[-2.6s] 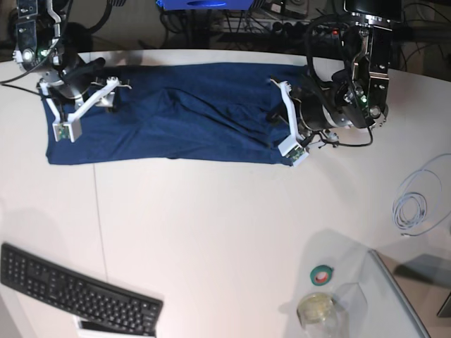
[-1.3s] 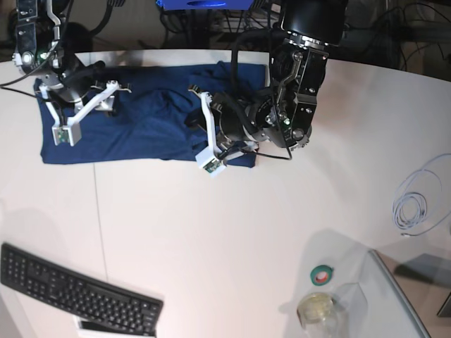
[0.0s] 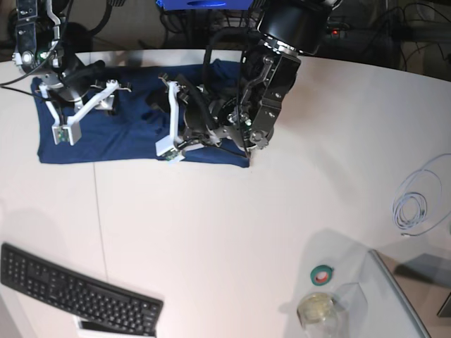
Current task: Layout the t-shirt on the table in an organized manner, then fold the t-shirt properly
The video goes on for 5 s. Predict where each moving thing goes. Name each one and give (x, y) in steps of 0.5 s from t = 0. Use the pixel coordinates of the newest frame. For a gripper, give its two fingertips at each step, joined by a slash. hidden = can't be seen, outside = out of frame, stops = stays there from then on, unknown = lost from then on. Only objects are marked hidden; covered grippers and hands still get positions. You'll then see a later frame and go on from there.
robot's left gripper: (166, 116)/(152, 99) (141, 122)/(126, 105) (324, 150)/(309, 144) (397, 102)/(397, 102) (394, 103)/(394, 103) (395, 103)/(395, 103) (395, 104)/(395, 104) (399, 100)/(399, 100) (398, 95)/(398, 95) (398, 98)/(398, 98) (398, 108)/(398, 108)
robot's right gripper: (113, 117)/(89, 115) (62, 122)/(40, 116) (130, 138)/(105, 138) (170, 128)/(146, 130) (157, 131)/(155, 132) (157, 168)/(155, 168) (189, 145)/(161, 152) (247, 122)/(229, 134) (234, 129)/(219, 137) (200, 138)/(198, 139) (141, 104)/(140, 105)

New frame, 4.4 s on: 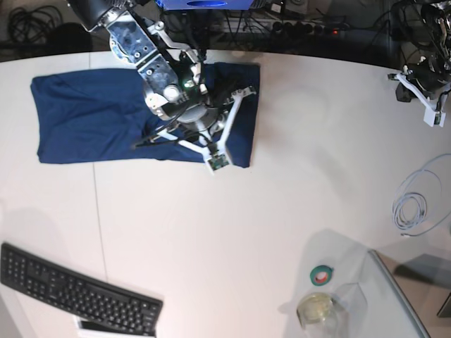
robot's right gripper: (218, 135)/(215, 137) (144, 110)/(142, 110) (144, 92)/(141, 92) (146, 146)/(122, 145) (166, 150)/(136, 148) (152, 148)/(149, 148) (133, 156)/(131, 155) (133, 145)/(109, 139) (169, 99)/(151, 102) (189, 64)/(172, 69) (178, 68)/(177, 68)

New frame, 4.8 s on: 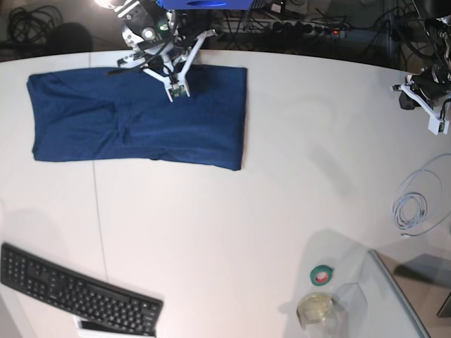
navy blue t-shirt: (141, 115) (141, 115) (141, 115) (134, 118) (131, 119) stops
robot's right gripper: (179, 65)/(174, 67) (179, 70)/(177, 71) (166, 95)/(165, 96) (150, 98)/(127, 96) (115, 116)/(92, 109) (124, 120)/(101, 117) (158, 85)/(135, 86) (147, 85)/(143, 85) (143, 98)/(140, 99) (141, 97)/(138, 98) (155, 94)/(131, 95)

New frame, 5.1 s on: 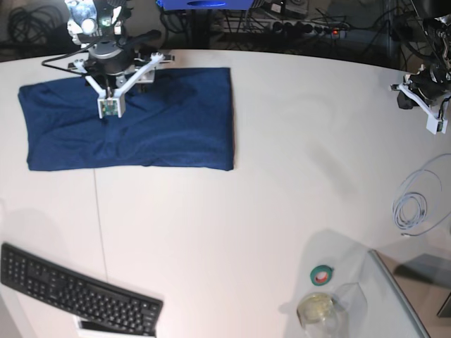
navy blue t-shirt: (131, 120) (131, 120) (131, 120) (131, 120) (131, 120) (131, 120) (130, 121) (127, 125) (125, 128) (129, 128) (139, 129)
robot's left gripper: (400, 105)/(400, 105) (400, 105)/(399, 105) (399, 105)/(399, 105) (389, 104)/(389, 104) (340, 119)/(340, 119) (284, 104)/(284, 104) (237, 117)/(237, 117) (213, 142)/(213, 142) (211, 149)/(211, 149) (210, 136)/(210, 136) (200, 131)/(200, 131)
robot's right gripper: (144, 96)/(121, 96) (135, 104)/(125, 104) (131, 91)/(128, 91) (45, 152)/(23, 141) (10, 131)/outside (25, 122)/(13, 106) (40, 126)/(30, 109) (54, 136)/(42, 120) (57, 124)/(48, 117) (57, 117)/(55, 117) (68, 136)/(67, 136)

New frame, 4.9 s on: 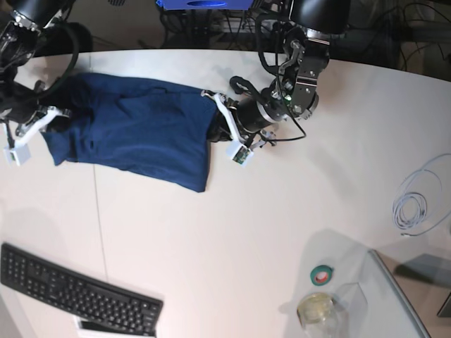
navy blue t-shirt: (135, 129) (151, 131) (171, 133) (181, 134) (183, 134) (184, 134) (187, 134) (194, 134) (201, 134) (205, 134) (205, 134)
robot's left gripper: (207, 136)/(207, 136) (198, 126)/(198, 126) (215, 124)/(215, 124) (212, 121)/(212, 121) (212, 125)/(212, 125) (280, 133)/(280, 133) (377, 104)/(377, 104) (395, 101)/(395, 101) (394, 100)/(394, 100) stops
robot's right gripper: (62, 131)/(61, 130) (131, 156)/(130, 156) (165, 152)/(164, 152) (181, 152)/(179, 152) (207, 148)/(205, 148) (221, 146)/(205, 147) (250, 149)/(226, 151) (150, 162)/(149, 162) (171, 158)/(171, 158) (178, 156)/(178, 156) (203, 159)/(202, 159)

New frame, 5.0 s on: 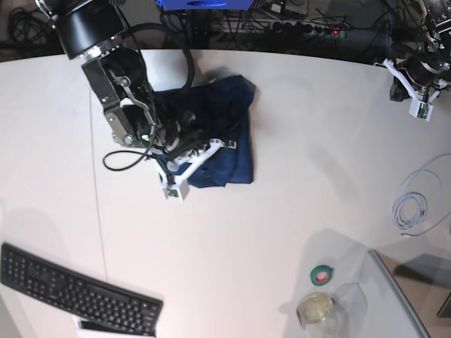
robot's left gripper: (393, 97)/(393, 97) (393, 97)/(393, 97) (388, 98)/(388, 98) (379, 98)/(379, 98) (322, 113)/(322, 113) (294, 112)/(284, 107) (311, 159)/(286, 153) (286, 158)/(266, 154) (262, 161)/(255, 159) (256, 189)/(256, 189) (264, 183)/(263, 183)
robot's right gripper: (203, 159)/(202, 159) (247, 178)/(246, 178) (222, 176)/(222, 176) (229, 177)/(228, 177) (176, 179)/(176, 178) (133, 170)/(132, 170) (132, 167)/(131, 167) (131, 159)/(130, 159) stops

